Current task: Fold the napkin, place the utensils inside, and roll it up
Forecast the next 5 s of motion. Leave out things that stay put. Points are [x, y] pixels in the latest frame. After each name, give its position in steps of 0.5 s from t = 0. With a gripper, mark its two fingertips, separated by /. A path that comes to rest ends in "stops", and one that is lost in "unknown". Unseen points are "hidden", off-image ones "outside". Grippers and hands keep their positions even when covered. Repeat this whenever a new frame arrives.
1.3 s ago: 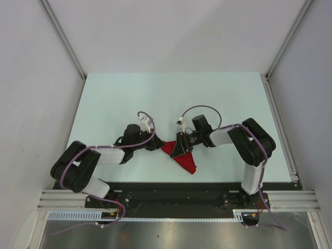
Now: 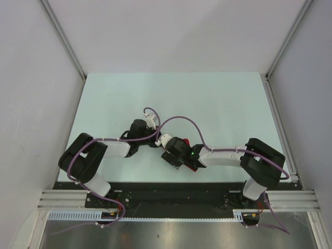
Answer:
robot's left gripper: [168, 142]/[168, 142] [164, 138]/[171, 138] [155, 140]/[164, 140] [158, 143]/[163, 143] [163, 144]/[163, 144] [163, 144]/[164, 144] [164, 143]/[164, 143] [161, 141]/[166, 141] [151, 135]/[159, 135] [153, 140]/[160, 140] [160, 144]/[161, 144]
robot's right gripper: [174, 160]/[181, 151] [177, 154]/[181, 149] [173, 154]/[176, 151] [169, 156]/[172, 153] [172, 155]/[180, 150] [167, 159]/[175, 149] [170, 161]/[177, 150] [172, 155]/[178, 147] [174, 151]/[176, 149] [172, 155]/[174, 154] [171, 155]/[173, 154]

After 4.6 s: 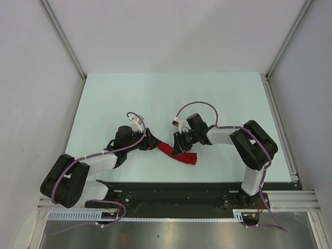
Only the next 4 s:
red rolled napkin: [178, 154] [178, 154] [179, 153] [180, 152] [180, 151] [181, 148] [182, 146] stops
robot's left gripper: [154, 141]/[161, 141] [161, 144]/[161, 144] [163, 142]/[163, 142] [163, 141]/[163, 141] [161, 139]/[166, 139] [154, 135]/[162, 135] [148, 131]/[157, 130] [132, 126]/[145, 124] [110, 126]/[128, 126]
robot's right gripper: [172, 155]/[173, 154] [170, 155]/[173, 153] [170, 149]/[178, 142] [168, 159]/[174, 150] [171, 155]/[177, 146] [174, 151]/[181, 143] [173, 149]/[182, 138] [178, 133]/[192, 124] [219, 127]/[235, 127]

